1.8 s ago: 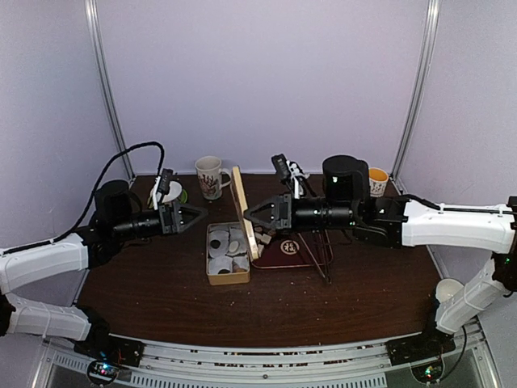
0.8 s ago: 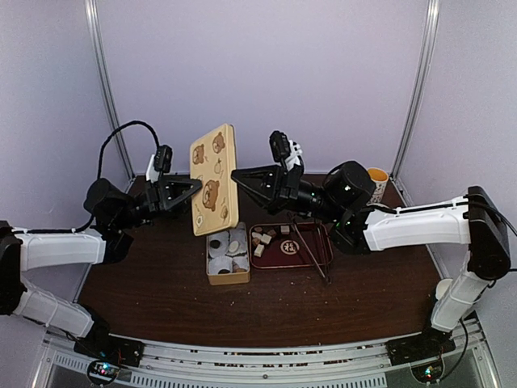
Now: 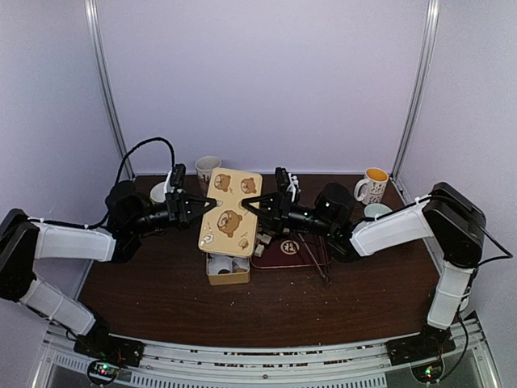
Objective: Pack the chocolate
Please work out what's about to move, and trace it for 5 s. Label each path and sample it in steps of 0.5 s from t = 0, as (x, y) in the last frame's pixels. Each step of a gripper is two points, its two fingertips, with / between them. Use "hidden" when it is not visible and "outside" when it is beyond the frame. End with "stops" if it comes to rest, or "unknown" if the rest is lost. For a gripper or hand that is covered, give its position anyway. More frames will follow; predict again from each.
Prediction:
yellow tin lid with bear print: (231, 212) (232, 225) (230, 232) (228, 239) (226, 243) (225, 245) (224, 247) (229, 249) (231, 250) (227, 250) (225, 251)
robot's left gripper: (215, 204)/(215, 202) (219, 221)/(220, 218) (219, 232)/(221, 230) (217, 241)/(220, 238) (211, 242)/(216, 239) (199, 246)/(211, 242) (200, 250)/(212, 246) (200, 247)/(212, 243) (202, 248)/(214, 243) (205, 253)/(218, 247) (206, 254)/(217, 248)
robot's right gripper: (244, 201)/(244, 205) (243, 218)/(246, 222) (240, 229)/(247, 233) (240, 235)/(251, 240) (237, 236)/(250, 239) (237, 236)/(250, 238) (232, 240)/(246, 242) (237, 246)/(252, 248) (241, 250)/(253, 251) (235, 250)/(247, 251) (233, 251)/(245, 252)

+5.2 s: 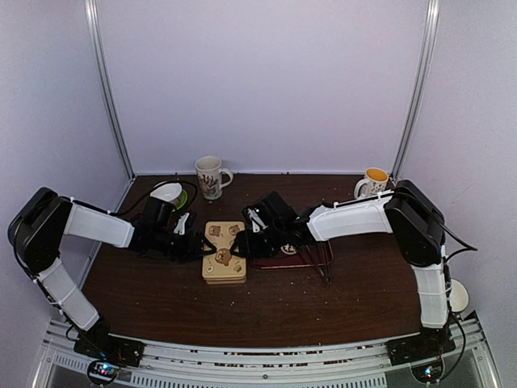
yellow tin lid with bear print: (225, 251) (225, 249) (224, 247) (224, 247) (224, 247) (224, 247) (224, 247) (227, 253) (230, 260) (235, 269) (237, 272)
yellow tin box: (225, 253) (225, 253) (225, 253) (225, 253) (225, 253) (225, 253) (225, 254) (228, 259) (231, 267) (235, 275) (237, 278)
robot's left gripper: (204, 256)/(216, 250) (201, 255)/(214, 250) (203, 250)/(216, 246) (199, 245)/(215, 241) (199, 217)/(215, 213) (216, 218)/(227, 215) (222, 223)/(231, 219) (215, 232)/(224, 227) (211, 242)/(220, 237) (210, 257)/(220, 252) (207, 263)/(219, 257)
robot's right gripper: (232, 251)/(248, 252) (236, 241)/(255, 242) (229, 225)/(250, 227) (238, 243)/(260, 243) (234, 262)/(257, 259) (232, 276)/(257, 268) (236, 280)/(261, 271) (250, 291)/(275, 283) (261, 298)/(284, 294) (265, 294)/(288, 293) (259, 285)/(277, 289)

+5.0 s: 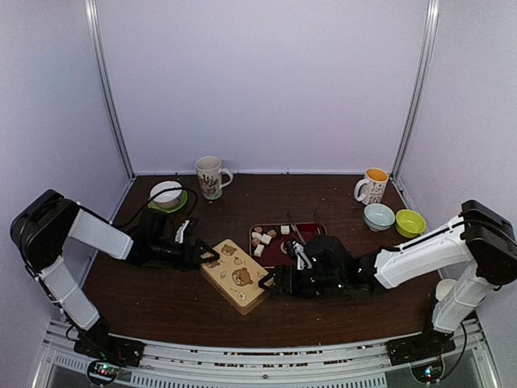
robot's left gripper: (207, 263)/(219, 257) (208, 267)/(220, 261) (207, 274)/(220, 268) (209, 271)/(219, 264) (208, 271)/(216, 267) (208, 271)/(214, 268) (200, 273)/(211, 270) (192, 258)/(203, 255) (195, 289)/(205, 286) (204, 291)/(215, 287) (200, 272)/(210, 265)
robot's right gripper: (259, 284)/(278, 289) (258, 283)/(275, 290) (262, 275)/(279, 282) (262, 278)/(278, 284) (261, 279)/(276, 283) (261, 279)/(275, 284) (260, 279)/(277, 281) (266, 272)/(286, 272) (260, 250)/(279, 249) (255, 272)/(271, 270) (240, 303)/(256, 300)

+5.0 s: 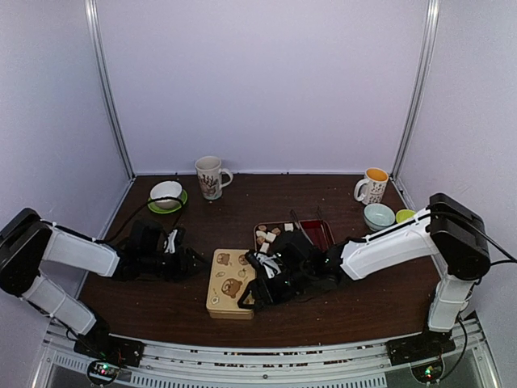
robot's left gripper: (199, 271)/(209, 264) (204, 254)/(204, 254) (213, 249)/(213, 249) (220, 261)/(220, 261) (220, 263)/(220, 263) (219, 277)/(219, 277) (214, 289)/(214, 289) (212, 297)/(213, 297) (208, 270)/(208, 270) (169, 248)/(186, 243) (136, 220)/(163, 219)
robot's right gripper: (239, 303)/(255, 300) (258, 259)/(260, 259) (250, 250)/(250, 250) (250, 252)/(250, 253) (252, 262)/(252, 263) (248, 277)/(248, 277) (248, 287)/(248, 287) (245, 302)/(245, 302) (253, 283)/(253, 283) (287, 236)/(308, 233) (338, 203)/(370, 202)

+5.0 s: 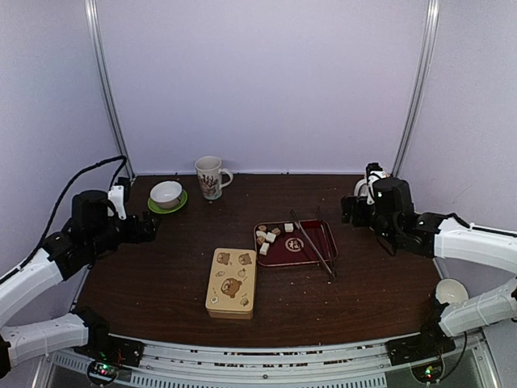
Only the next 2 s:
robot's left gripper: (133, 217)/(161, 217) (110, 214)/(141, 217) (103, 209)/(132, 211) stops
robot's right gripper: (343, 200)/(375, 201) (374, 198)/(403, 198) (383, 201)/(409, 201) (384, 205)/(408, 204) (387, 205)/(415, 206)

